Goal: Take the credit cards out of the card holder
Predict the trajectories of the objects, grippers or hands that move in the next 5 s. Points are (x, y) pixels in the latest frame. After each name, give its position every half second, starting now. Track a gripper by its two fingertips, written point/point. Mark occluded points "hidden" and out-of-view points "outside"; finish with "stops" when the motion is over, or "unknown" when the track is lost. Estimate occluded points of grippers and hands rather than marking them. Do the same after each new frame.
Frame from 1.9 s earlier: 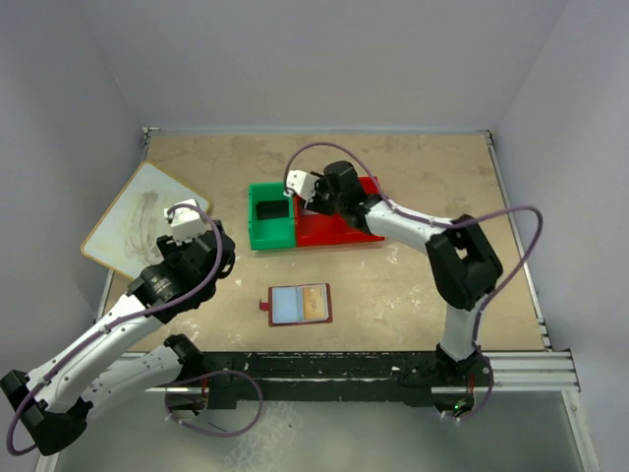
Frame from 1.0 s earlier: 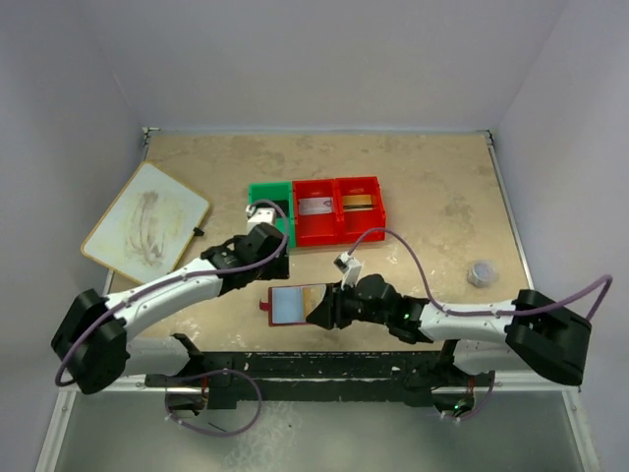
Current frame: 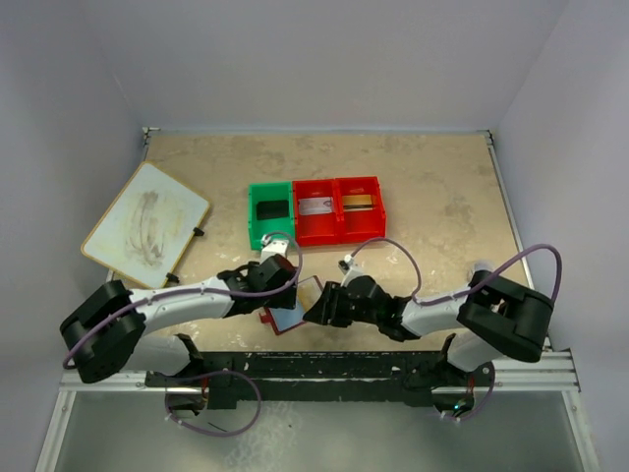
red card holder: (295, 305) (302, 298) (313, 304) (315, 307) (317, 310) (319, 312) stops
gold credit card: (308, 297) (304, 283) hidden hidden hidden (307, 307) (309, 306) (313, 306) (317, 306) (321, 308) (326, 310)
robot's left gripper: (267, 293)/(293, 297) (280, 308)/(302, 311) (313, 327)/(334, 333) (319, 333)/(344, 341) (300, 299)/(328, 306) (289, 292)/(305, 294) (292, 303)/(299, 304) (297, 303)/(299, 303) (298, 303)/(300, 303) (298, 303)/(300, 303) (292, 307)/(299, 308)
robot's right gripper: (305, 315)/(315, 317) (309, 291)/(320, 292) (304, 285)/(316, 283) (311, 282)/(325, 279) (325, 292)/(335, 293) (309, 299)/(315, 301) (312, 304)/(318, 306) (314, 307)/(317, 309) (318, 310)/(318, 310) (325, 310)/(325, 310) (330, 314)/(330, 314)

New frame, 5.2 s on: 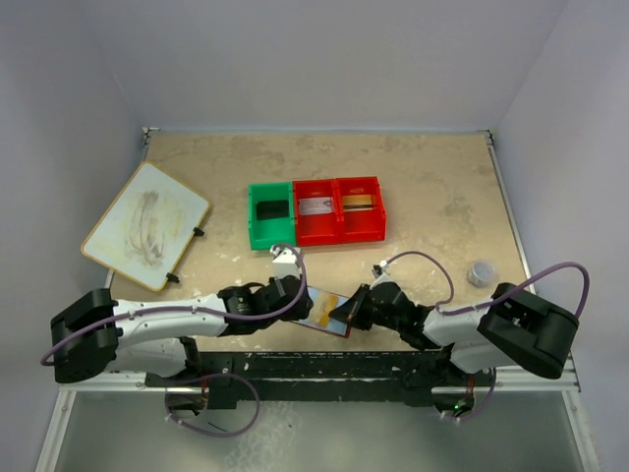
red card holder: (322, 310) (322, 311) (322, 311) (322, 311) (324, 311) (327, 311) (331, 311) (333, 310) stops
gold credit card: (327, 310) (329, 310) (328, 309) (329, 308) (334, 310) (337, 311) (338, 311) (339, 310) (342, 310) stops
robot's left gripper: (304, 301)/(311, 302) (311, 308)/(316, 309) (312, 309)/(315, 309) (309, 309)/(312, 310) (297, 310)/(304, 310) (294, 300)/(308, 302) (304, 307)/(310, 308) (306, 306)/(308, 306) (292, 303)/(297, 304) (332, 301)/(339, 302) (330, 305)/(331, 305)
robot's right gripper: (330, 313)/(330, 313) (332, 312)/(332, 313) (330, 307)/(333, 309) (327, 307)/(327, 307) (338, 308)/(338, 308) (341, 308)/(341, 308) (341, 309)/(341, 309) (341, 309)/(341, 309) (348, 308)/(348, 308) (349, 308)/(350, 309) (342, 306)/(343, 307)

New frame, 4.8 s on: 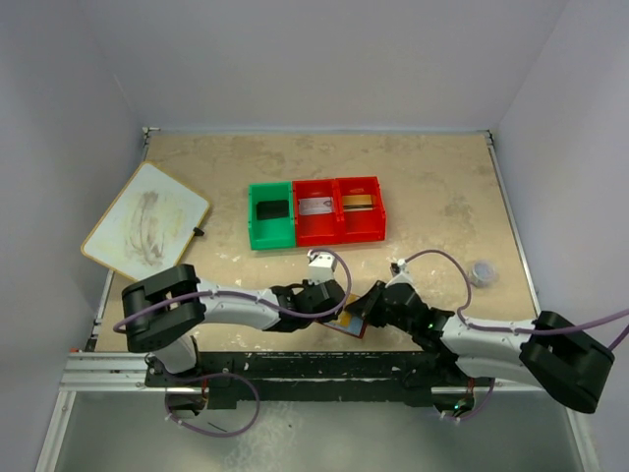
gold credit card: (347, 311) (345, 308) (347, 305) (352, 298) (354, 284) (358, 259) (367, 228) (378, 208) hidden hidden hidden
robot's left gripper: (331, 305)/(333, 305) (328, 305)/(330, 305) (326, 305)/(328, 305) (311, 301)/(318, 302) (274, 270)/(299, 269) (214, 250)/(242, 245) (205, 250)/(234, 244) (200, 250)/(230, 244) stops
robot's right gripper: (346, 308)/(347, 308) (338, 305)/(340, 306) (346, 302)/(346, 302) (351, 295)/(351, 295) (354, 283)/(354, 283) (356, 256)/(356, 256) (371, 224)/(371, 224) (391, 197)/(391, 197) (396, 184)/(396, 184) (385, 182)/(385, 182) (377, 187)/(377, 187)

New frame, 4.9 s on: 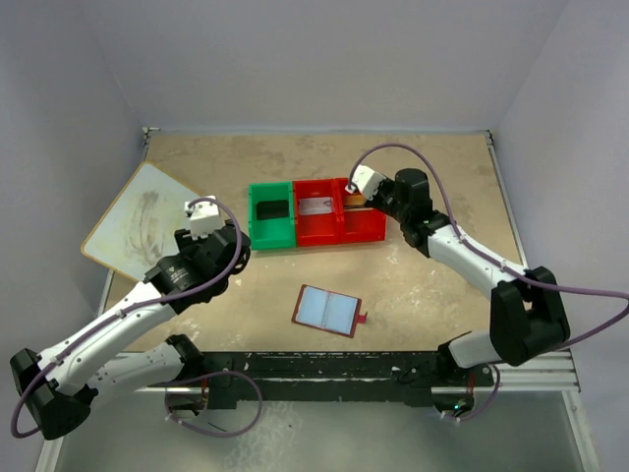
robot's left gripper: (199, 249)/(229, 243) (198, 249)/(228, 243) (198, 249)/(228, 242) (199, 249)/(229, 243) (199, 249)/(229, 243) (200, 249)/(230, 244) (202, 250)/(231, 245) (205, 250)/(233, 246) (203, 250)/(232, 245) (194, 248)/(224, 241) (179, 249)/(209, 237)
robot's right gripper: (378, 186)/(378, 186) (373, 195)/(373, 195) (365, 188)/(365, 188) (358, 197)/(358, 197) (355, 200)/(356, 199) (355, 208)/(356, 200) (354, 212)/(358, 197) (356, 205)/(361, 190) (358, 182)/(369, 166) (380, 186)/(402, 175) (407, 194)/(443, 192)

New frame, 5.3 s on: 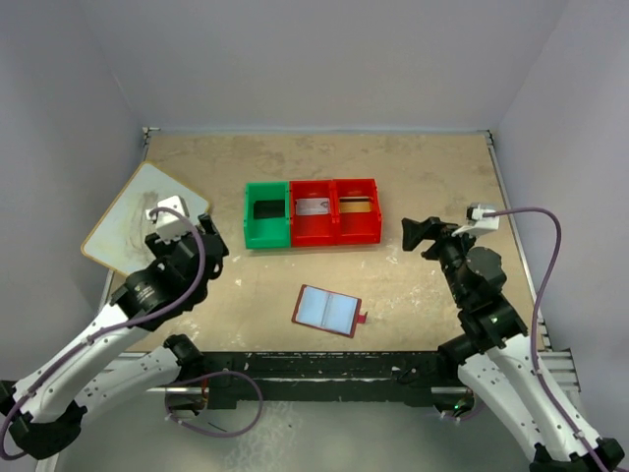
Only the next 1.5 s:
robot's left gripper: (182, 242)/(214, 231) (179, 219)/(214, 205) (151, 204)/(186, 186) (151, 204)/(186, 187)
robot's right gripper: (405, 218)/(438, 221) (412, 186)/(450, 188) (438, 165)/(483, 164) (439, 165)/(484, 165)

